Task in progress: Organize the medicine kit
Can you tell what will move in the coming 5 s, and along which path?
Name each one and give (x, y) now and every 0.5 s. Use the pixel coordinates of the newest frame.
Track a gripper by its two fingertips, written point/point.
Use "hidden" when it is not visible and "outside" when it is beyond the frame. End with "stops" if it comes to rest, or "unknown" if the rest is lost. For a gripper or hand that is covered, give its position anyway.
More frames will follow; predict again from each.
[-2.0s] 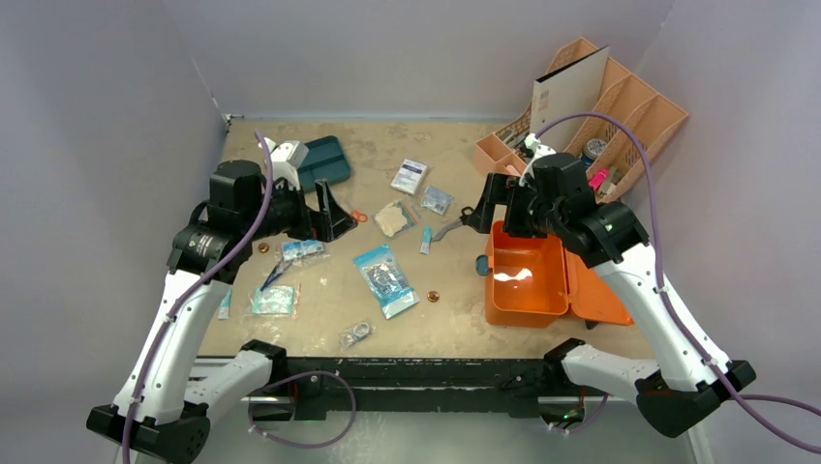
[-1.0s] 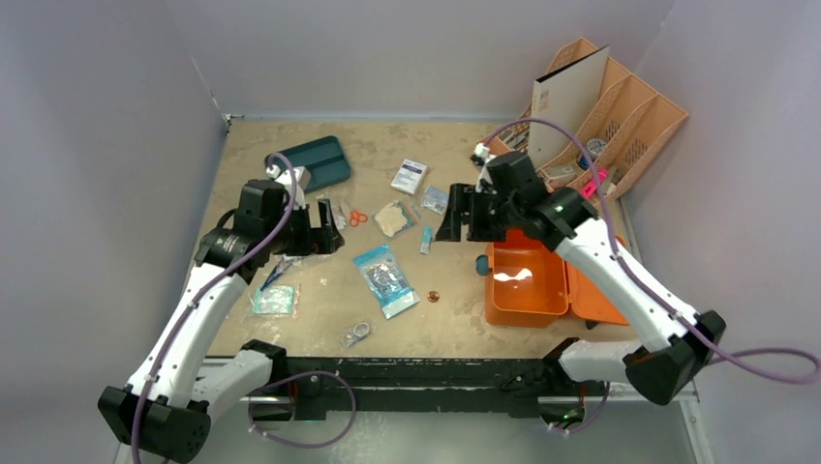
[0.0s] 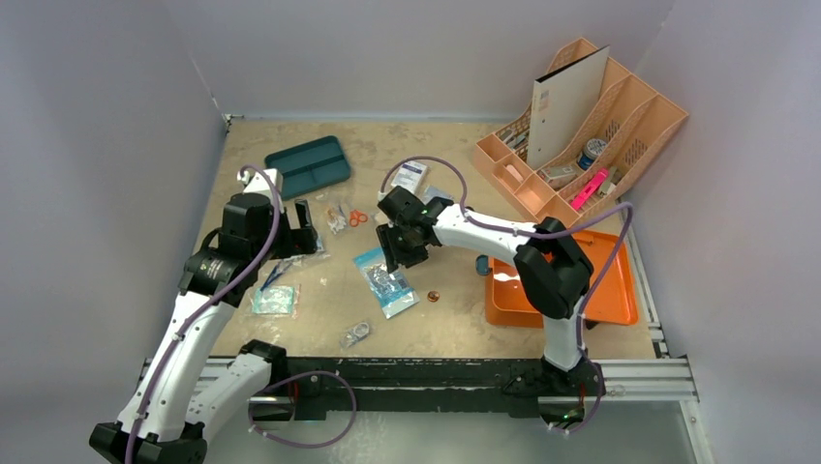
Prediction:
large blue plastic pouch: (386, 281) (386, 281) (390, 278) (436, 263) (498, 244) (521, 258) (517, 273) (514, 281) stops
robot's left gripper: (275, 237)/(315, 233) (275, 237)/(315, 233) (275, 237)/(315, 233) (281, 238)/(321, 236) (299, 239)/(337, 241) (300, 239)/(337, 242) (300, 239)/(337, 242) (301, 240)/(339, 242) (324, 236)/(356, 236) (358, 202)/(380, 202) (369, 200)/(386, 200)
robot's right gripper: (389, 271)/(405, 266) (392, 276)/(401, 273) (398, 272)/(398, 272) (416, 257)/(416, 257) (507, 237)/(507, 237) (532, 254)/(532, 254) (520, 268)/(520, 268) (510, 261)/(529, 262) (493, 245)/(532, 248) (482, 247)/(518, 249) (480, 247)/(515, 248)

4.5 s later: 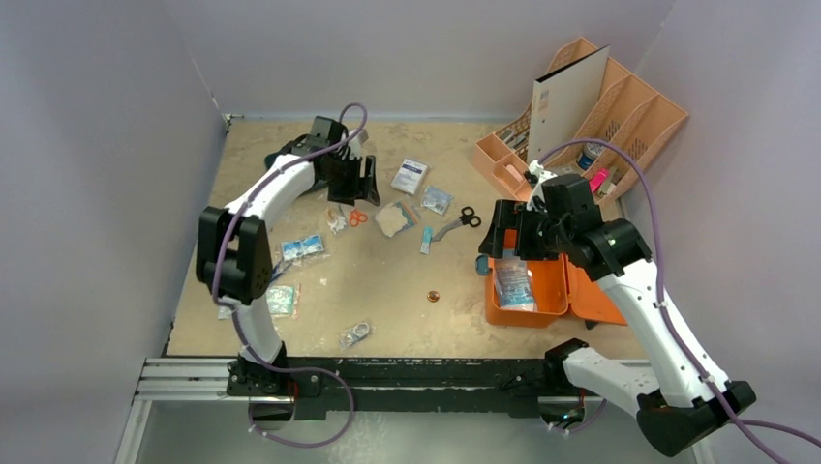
clear bag of cream gloves: (395, 218) (395, 218) (395, 218) (397, 223) (397, 230) (400, 232) (412, 219) (418, 211) (419, 209) stops
robot's left gripper: (357, 203)/(379, 203) (369, 200)/(386, 200) (377, 210)/(392, 210) (384, 214)/(391, 214) (383, 226)/(385, 226) (382, 227)/(384, 227) (395, 212)/(396, 211) (401, 210)/(402, 209) (404, 209)/(404, 208) (405, 208)/(405, 207) (407, 203)/(407, 202)
robot's right gripper: (482, 247)/(518, 249) (480, 247)/(515, 248) (478, 246)/(514, 248) (479, 251)/(514, 253) (480, 253)/(515, 255) (471, 250)/(501, 258) (462, 235)/(480, 244) (449, 214)/(463, 222) (429, 214)/(439, 221) (445, 205)/(461, 213) (433, 208)/(440, 212)

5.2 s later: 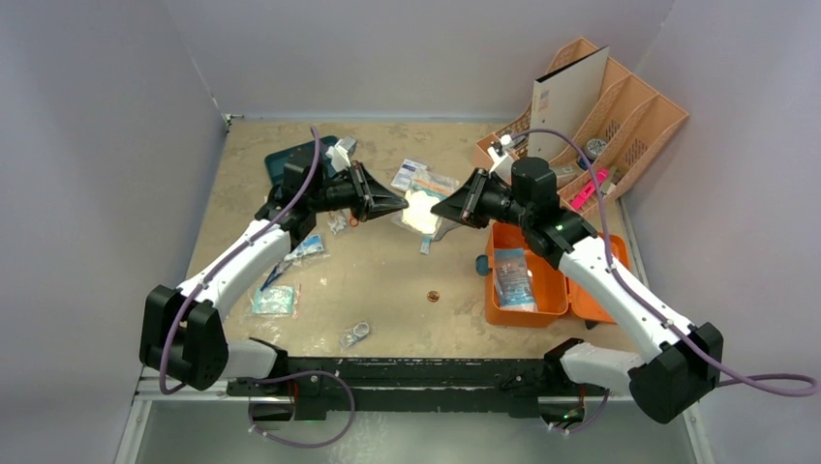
clear bag of cream gloves: (426, 208) (471, 224) (504, 242) (512, 264) (512, 270) (512, 278) stops
robot's left gripper: (407, 203)/(407, 202) (388, 216)/(406, 207) (357, 222)/(385, 225) (348, 228)/(377, 234) (346, 228)/(375, 235) (341, 229)/(372, 235) (359, 197)/(390, 199) (381, 186)/(411, 190) (397, 182)/(425, 193) (398, 180)/(419, 188) (393, 193)/(410, 198)
robot's right gripper: (433, 208)/(434, 209) (458, 211)/(458, 211) (521, 247)/(521, 247) (519, 263)/(519, 263) (510, 266)/(514, 266) (519, 257)/(535, 259) (505, 244)/(542, 248) (501, 247)/(536, 251) (498, 246)/(533, 250) stops

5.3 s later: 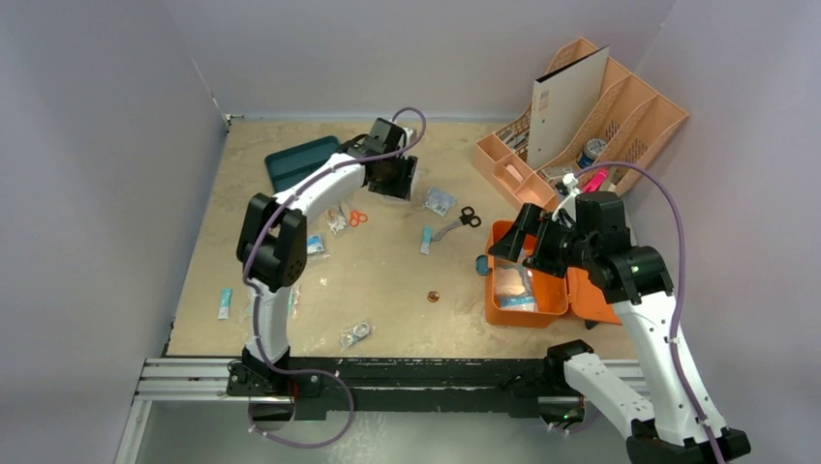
white gauze packet: (400, 186) (405, 205) (422, 215) (419, 228) (428, 234) (478, 242) (512, 253) (539, 263) (533, 267) (528, 270) (527, 272)
robot's left gripper: (392, 194)/(408, 197) (397, 214)/(412, 215) (409, 229)/(420, 229) (414, 235)/(423, 235) (408, 234)/(426, 235) (377, 227)/(404, 237) (343, 234)/(376, 248) (338, 233)/(372, 247) (336, 231)/(370, 245) (335, 232)/(370, 245) (328, 230)/(364, 243)
robot's right gripper: (491, 249)/(523, 260) (476, 216)/(495, 237) (433, 212)/(453, 230) (420, 213)/(435, 226) (431, 222)/(434, 224) (479, 226)/(483, 227) (530, 250)/(536, 249) (534, 251)/(541, 249) (524, 260)/(545, 254) (520, 259)/(535, 256) (512, 257)/(515, 257)

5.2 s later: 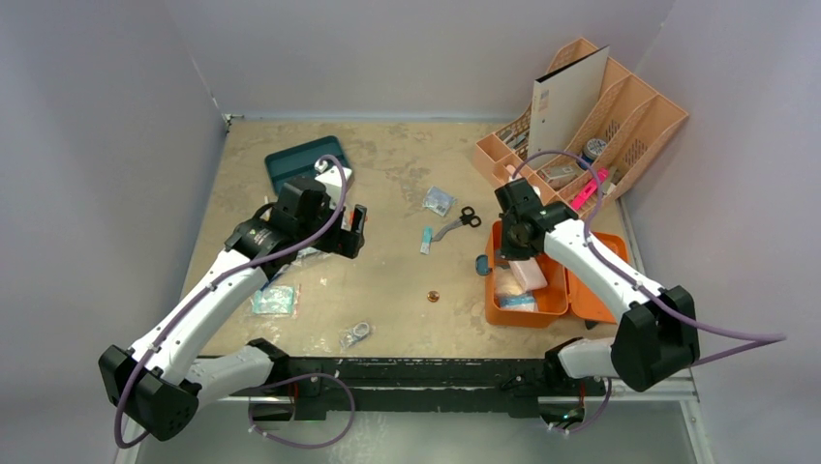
small clear bag of blue sachets: (439, 201) (439, 201) (439, 201) (439, 201) (439, 201) (439, 201) (439, 203) (434, 208) (432, 207) (434, 210) (437, 239)
robot's left gripper: (327, 228)/(363, 241) (325, 228)/(362, 241) (323, 227)/(360, 240) (341, 219)/(375, 228) (402, 190)/(422, 191) (422, 196)/(434, 196) (429, 196)/(436, 197) (427, 203)/(429, 203) (417, 199)/(419, 199) (427, 200)/(428, 200) (435, 204)/(436, 204)
robot's right gripper: (510, 256)/(510, 256) (509, 254)/(509, 254) (523, 254)/(523, 254) (502, 227)/(523, 231) (491, 228)/(527, 233) (490, 233)/(525, 238) (490, 234)/(525, 239) (492, 234)/(527, 239) (485, 238)/(517, 245) (463, 232)/(479, 240) (457, 215)/(468, 226)

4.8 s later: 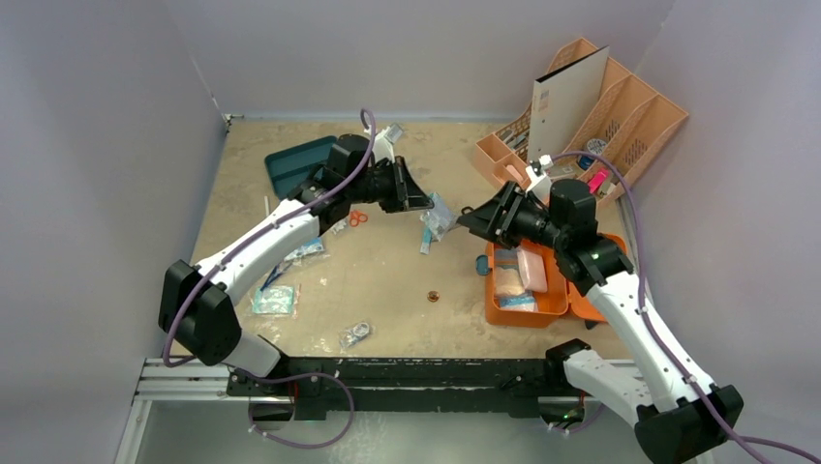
small clear bag of blue sachets: (439, 217) (436, 273) (435, 285) (435, 285) (435, 285) (435, 285) (435, 284) (436, 273) (446, 248) (468, 235) (486, 246)
robot's left gripper: (432, 203)/(433, 203) (427, 208)/(429, 208) (371, 226)/(397, 224) (316, 217)/(345, 207) (301, 232)/(333, 226) (299, 231)/(331, 225) (298, 230)/(330, 224) (297, 230)/(330, 224) (297, 230)/(329, 224) (300, 230)/(333, 226) (303, 231)/(336, 227)
robot's right gripper: (459, 219)/(470, 227) (459, 222)/(470, 232) (451, 248)/(465, 251) (436, 265)/(451, 262) (434, 270)/(445, 266) (440, 273)/(446, 270) (445, 273)/(446, 273) (445, 261)/(445, 261) (448, 237)/(448, 237) (498, 213)/(498, 213) (533, 237)/(533, 237)

